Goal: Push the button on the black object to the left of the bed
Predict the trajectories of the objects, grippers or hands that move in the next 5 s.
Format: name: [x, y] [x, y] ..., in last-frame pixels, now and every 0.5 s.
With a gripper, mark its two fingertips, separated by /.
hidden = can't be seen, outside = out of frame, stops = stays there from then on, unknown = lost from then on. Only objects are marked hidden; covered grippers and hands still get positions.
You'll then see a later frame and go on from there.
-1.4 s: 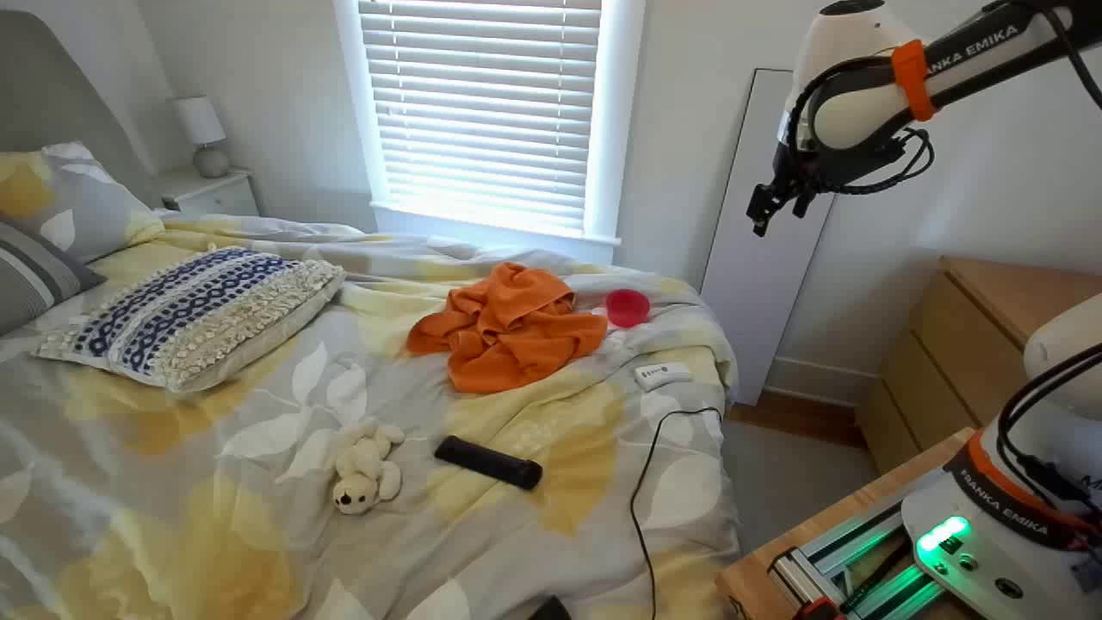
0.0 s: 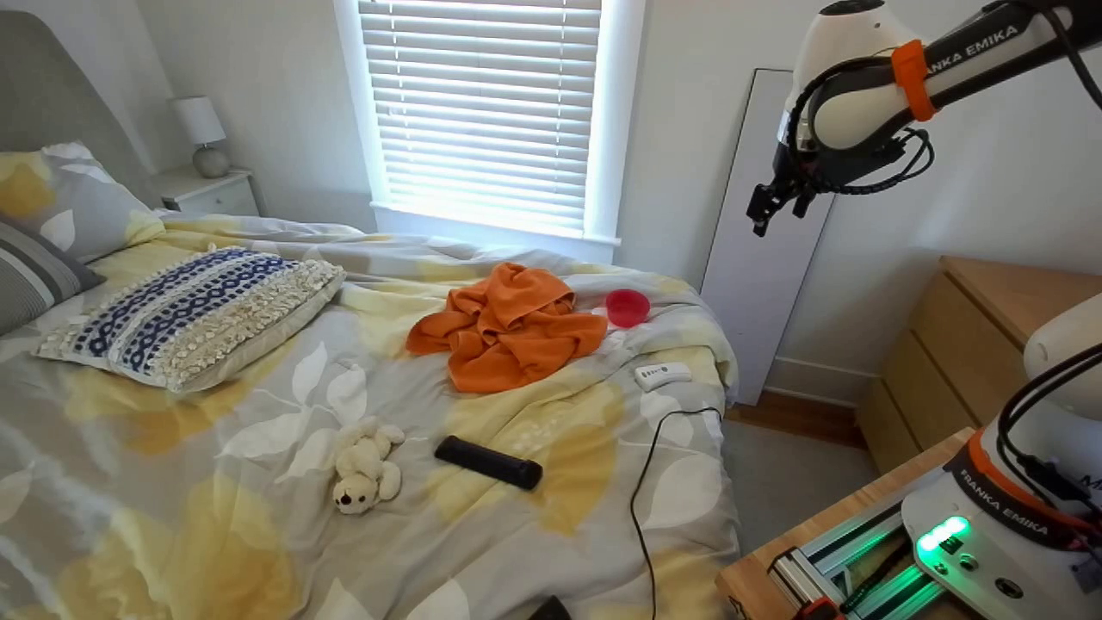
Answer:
gripper: [796, 214]/[760, 233] [796, 214]/[760, 233] [774, 215]/[740, 235] [704, 243]/[680, 266] [686, 301]/[681, 343] [688, 307]/[686, 352] [673, 335]/[682, 393] [663, 442]/[695, 534] [647, 481]/[662, 570] [629, 515]/[613, 597] [626, 549]/outside

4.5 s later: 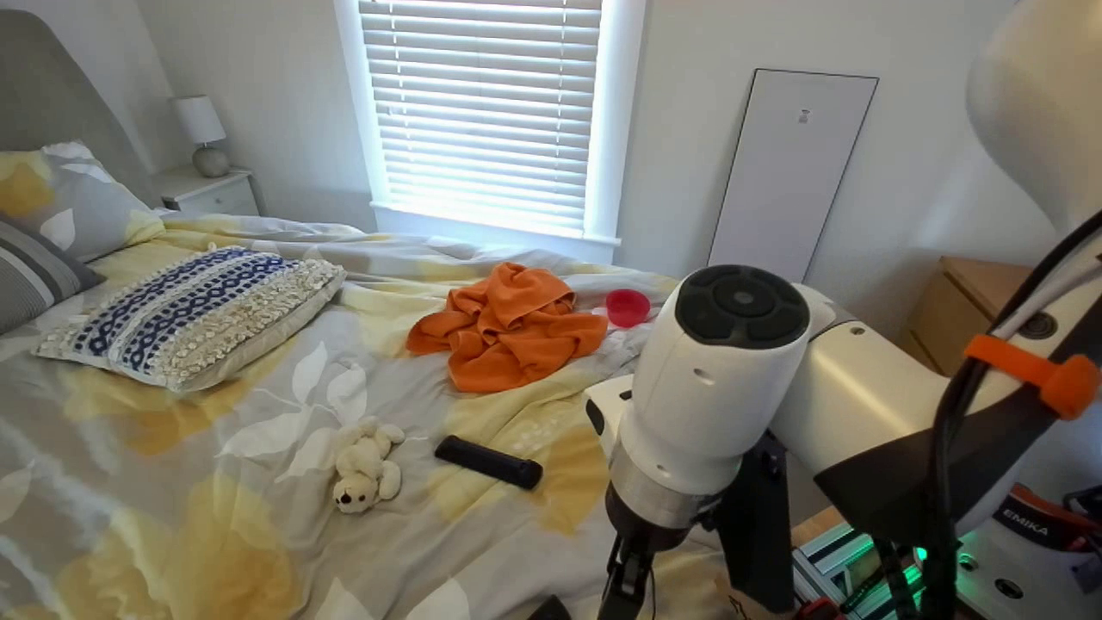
gripper: [629, 521]/[612, 603] [626, 548]/outside [612, 557]/outside [599, 606]/outside outside outside outside outside [519, 602]/[518, 602] [546, 553]/[526, 574] [568, 496]/[528, 544]

